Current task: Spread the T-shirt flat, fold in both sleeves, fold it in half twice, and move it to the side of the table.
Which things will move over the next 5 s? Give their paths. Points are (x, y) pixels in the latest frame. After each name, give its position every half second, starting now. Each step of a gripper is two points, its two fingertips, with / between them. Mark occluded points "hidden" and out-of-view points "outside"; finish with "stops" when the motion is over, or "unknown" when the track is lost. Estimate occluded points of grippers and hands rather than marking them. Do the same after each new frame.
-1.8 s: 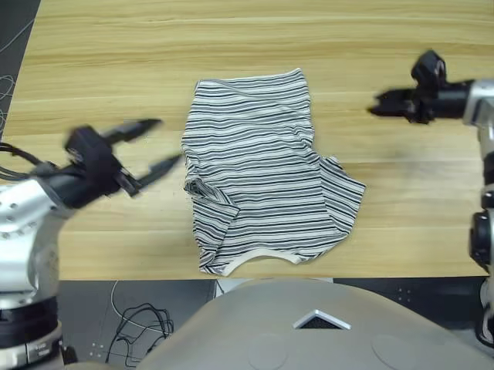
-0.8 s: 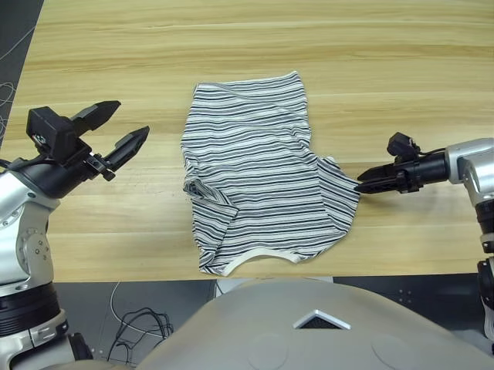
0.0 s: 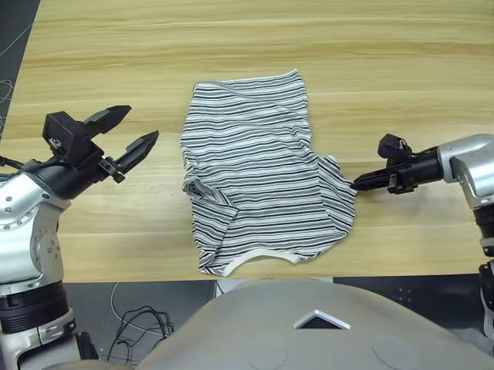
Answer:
black and white striped T-shirt: (259, 175) (257, 174) (254, 173) (252, 172) (252, 172) (252, 172) (252, 172) (252, 172) (252, 172) (252, 169) (251, 163)
left gripper: (131, 107)/(159, 131) (140, 100)/(167, 126) (141, 97)/(168, 123) (148, 114)/(171, 144) (174, 193)/(183, 235) (194, 230)/(185, 266) (218, 225)/(207, 262) (212, 224)/(205, 253) (219, 243)/(215, 255) (212, 226)/(209, 238) (197, 196)/(196, 209)
right gripper: (354, 182)/(350, 187) (337, 175)/(335, 181) (294, 195)/(293, 202) (303, 193)/(305, 208) (361, 181)/(364, 207) (323, 212)/(331, 238) (310, 222)/(321, 246) (306, 224)/(315, 240) (312, 230)/(315, 237) (318, 209)/(320, 218) (327, 183)/(327, 195)

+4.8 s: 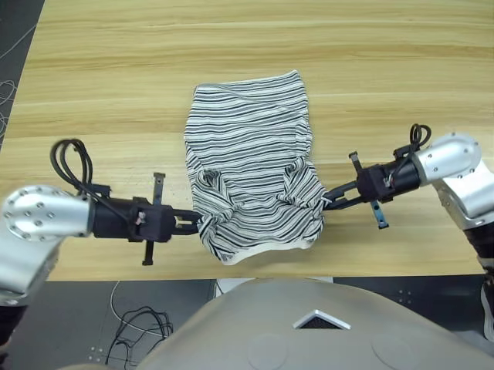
black and white striped T-shirt: (252, 166) (251, 158) (250, 150) (252, 154) (253, 158) (250, 149) (251, 144) (251, 141) (251, 140) (251, 140) (242, 144)
left gripper: (207, 217)/(206, 227) (182, 165)/(181, 182) (156, 114)/(156, 137) (181, 139)/(180, 158) (209, 164)/(208, 177) (196, 122)/(198, 132) (191, 114)/(193, 121) (181, 106)/(187, 112) (171, 78)/(180, 84) (209, 136)/(214, 149) (199, 145)/(200, 158)
right gripper: (321, 197)/(323, 207) (335, 162)/(334, 176) (348, 126)/(346, 145) (333, 139)/(330, 155) (310, 150)/(307, 161) (295, 109)/(292, 116) (300, 100)/(297, 106) (310, 90)/(303, 96) (314, 61)/(305, 68) (306, 97)/(301, 107) (294, 146)/(293, 158)

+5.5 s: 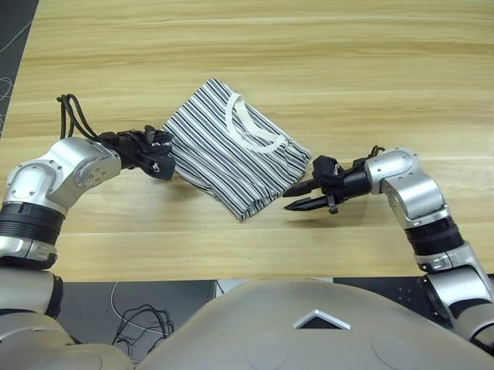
black and white striped T-shirt: (231, 149) (231, 149) (229, 143) (267, 131) (257, 134) (256, 133) (269, 129) (281, 126) (280, 129) (279, 132) (278, 134)
left gripper: (174, 136)/(171, 146) (149, 56)/(147, 69) (150, 58)/(150, 71) (156, 54)/(159, 67) (146, 51)/(151, 65) (154, 42)/(159, 57) (161, 44)/(166, 59) (171, 56)/(174, 72) (196, 103)/(196, 126) (220, 150)/(217, 180) (236, 165)/(232, 198)
right gripper: (283, 195)/(284, 207) (263, 125)/(262, 139) (234, 130)/(230, 142) (271, 122)/(267, 133) (270, 91)/(263, 97) (253, 90)/(250, 105) (267, 93)/(266, 111) (292, 97)/(292, 115) (321, 110)/(322, 135) (350, 124)/(353, 155) (342, 136)/(349, 168)

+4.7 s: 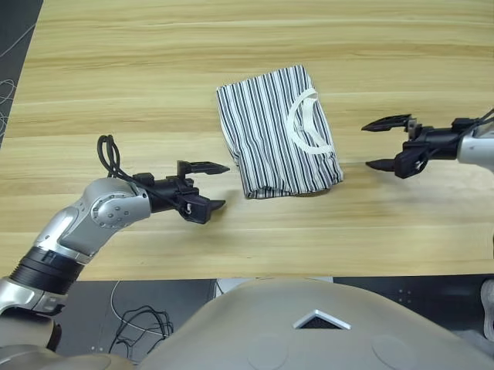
black and white striped T-shirt: (279, 133) (278, 134) (277, 135) (277, 136) (276, 137) (266, 146) (260, 165) (256, 173) (252, 166) (247, 160) (244, 154)
left gripper: (230, 169)/(226, 202) (240, 163)/(236, 195) (249, 165)/(245, 193) (254, 173)/(250, 193) (251, 185)/(250, 193) (248, 200)/(251, 208) (239, 219)/(243, 229) (228, 221)/(233, 231) (218, 185)/(223, 195) (201, 159)/(207, 168) (186, 146)/(192, 156)
right gripper: (361, 129)/(365, 163) (329, 142)/(339, 171) (317, 154)/(330, 176) (316, 169)/(327, 179) (318, 176)/(326, 180) (322, 170)/(328, 177) (324, 172)/(329, 180) (322, 169)/(326, 177) (307, 146)/(310, 157) (290, 126)/(289, 138) (285, 118)/(282, 133)

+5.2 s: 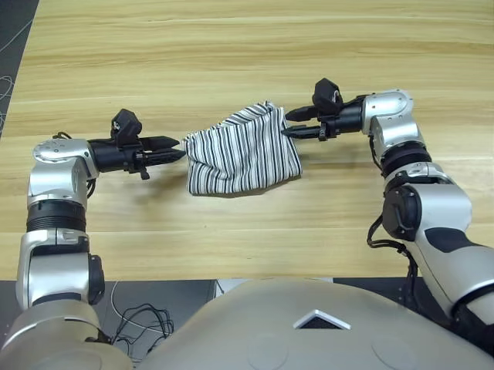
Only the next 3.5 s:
black and white striped T-shirt: (243, 152) (243, 152) (243, 152) (243, 152) (255, 147) (315, 123) (376, 99) (424, 80)
left gripper: (180, 142)/(186, 153) (193, 130)/(198, 146) (199, 140)/(204, 156) (203, 157)/(208, 171) (204, 163)/(209, 175) (193, 124)/(201, 132) (181, 85)/(192, 90) (172, 54)/(185, 55)
right gripper: (284, 116)/(280, 132) (286, 71)/(281, 89) (267, 86)/(263, 104) (243, 116)/(240, 133) (237, 135)/(235, 150) (300, 109)/(304, 119) (364, 83)/(372, 89) (415, 62)/(427, 64)

